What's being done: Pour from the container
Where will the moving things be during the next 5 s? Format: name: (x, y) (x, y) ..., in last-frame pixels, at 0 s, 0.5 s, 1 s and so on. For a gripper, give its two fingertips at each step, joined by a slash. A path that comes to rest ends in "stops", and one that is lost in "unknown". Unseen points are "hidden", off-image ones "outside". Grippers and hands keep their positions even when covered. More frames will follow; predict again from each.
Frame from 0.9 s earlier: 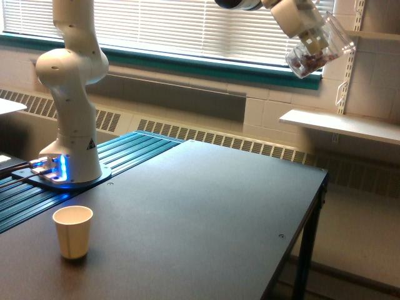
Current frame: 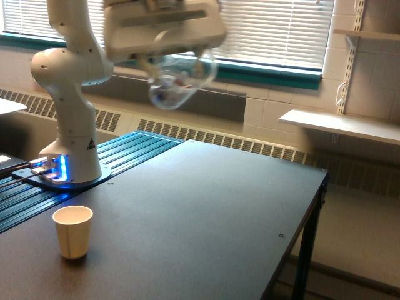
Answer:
clear plastic container with reddish pieces: (181, 75) (165, 89) (149, 104) (143, 97) (109, 106) (96, 125) (83, 139) (68, 151) (56, 167) (63, 175) (69, 177)
gripper: (177, 79)/(181, 79) (159, 106)/(163, 106) (143, 110)/(147, 109) (138, 100)/(142, 100) (107, 106)/(110, 106) (90, 125)/(94, 125) (80, 137)/(84, 137) (63, 144)/(67, 145) (51, 161)/(55, 161) (59, 167)/(63, 167) (66, 169)/(70, 170)

